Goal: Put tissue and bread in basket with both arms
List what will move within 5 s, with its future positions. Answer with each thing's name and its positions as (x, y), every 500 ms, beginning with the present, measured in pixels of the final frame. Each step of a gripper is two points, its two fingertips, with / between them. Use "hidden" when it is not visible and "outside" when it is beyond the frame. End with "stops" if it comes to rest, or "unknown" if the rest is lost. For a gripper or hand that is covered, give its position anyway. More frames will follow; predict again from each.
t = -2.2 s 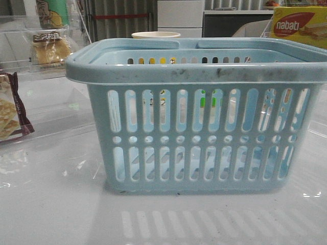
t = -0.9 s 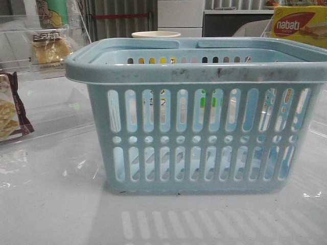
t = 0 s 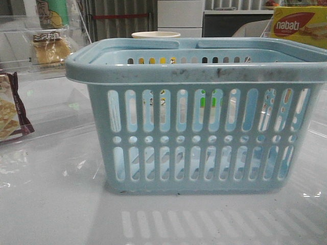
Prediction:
black tissue pack: hidden hidden hidden hidden hidden hidden hidden hidden (210, 70) (215, 87) (223, 116)

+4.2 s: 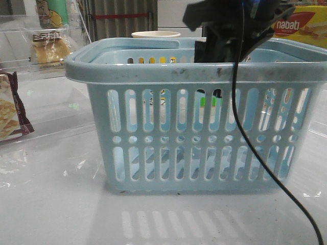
black tissue pack: (210, 70) (218, 100) (227, 129) (235, 158) stops

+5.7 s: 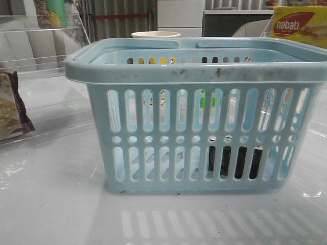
bread in clear wrapper: hidden (176, 45) (170, 105) (170, 123) (172, 128) stops
left gripper: outside (168, 52)/(149, 44) (177, 88)/(147, 87) outside outside outside outside outside outside outside outside

